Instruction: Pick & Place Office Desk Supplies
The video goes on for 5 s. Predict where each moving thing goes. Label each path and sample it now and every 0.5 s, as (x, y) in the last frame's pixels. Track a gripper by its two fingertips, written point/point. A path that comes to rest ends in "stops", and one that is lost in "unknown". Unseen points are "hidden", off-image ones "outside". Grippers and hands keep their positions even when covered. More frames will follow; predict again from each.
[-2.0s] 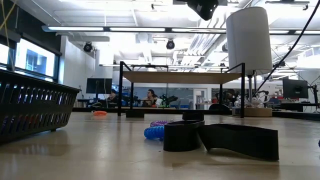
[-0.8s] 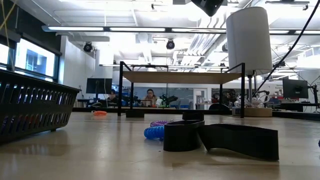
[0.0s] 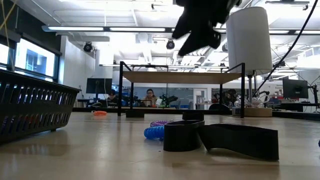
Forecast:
purple spiral coil band: (162, 125) (162, 125) (162, 125) (164, 116) (169, 103) (173, 90) (146, 30) hidden hidden hidden hidden
robot's right gripper: (173, 38)/(178, 54) (160, 97)/(165, 99) (158, 123)/(161, 119) (168, 146)/(169, 139) (169, 144)/(170, 141) (175, 91)/(175, 91) (146, 2)/(147, 4) outside outside outside outside

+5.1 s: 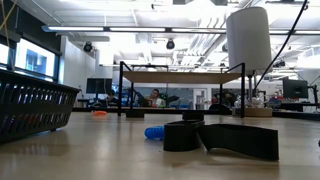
purple spiral coil band: hidden hidden hidden (3, 1) (6, 7) hidden hidden hidden hidden hidden hidden
robot's left gripper: outside outside outside outside outside outside (13, 13)/outside (46, 62)/(50, 61) (49, 83)/(53, 83) (51, 95)/(56, 96) (47, 106)/(53, 107)

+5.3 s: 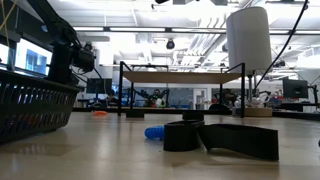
robot's left gripper: (49, 107)/(55, 109) (53, 107)/(58, 108) (48, 110)/(53, 112) (49, 112)/(50, 113) (57, 102)/(58, 102) (73, 37)/(73, 37) outside outside outside outside outside
robot's right gripper: outside/(156, 2) outside/(157, 6) outside/(157, 7) outside/(158, 8) outside/(157, 7) outside/(153, 1) outside outside outside outside outside

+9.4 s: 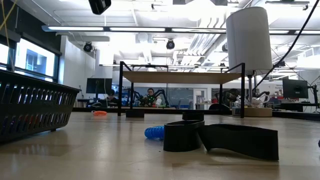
robot's right gripper: outside outside outside outside/(305, 40) outside outside outside outside outside outside outside

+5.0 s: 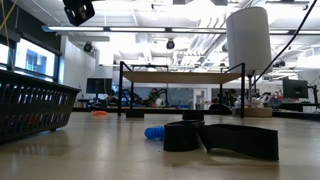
robot's left gripper: outside (104, 22)/(103, 4) (62, 49)/(67, 44) (25, 78)/(34, 78) (24, 91)/(34, 92) (20, 100)/(32, 103) (11, 113)/(21, 117) (14, 117)/(24, 120) (12, 121)/(16, 124) (20, 118)/(20, 118) (54, 53)/(54, 53)

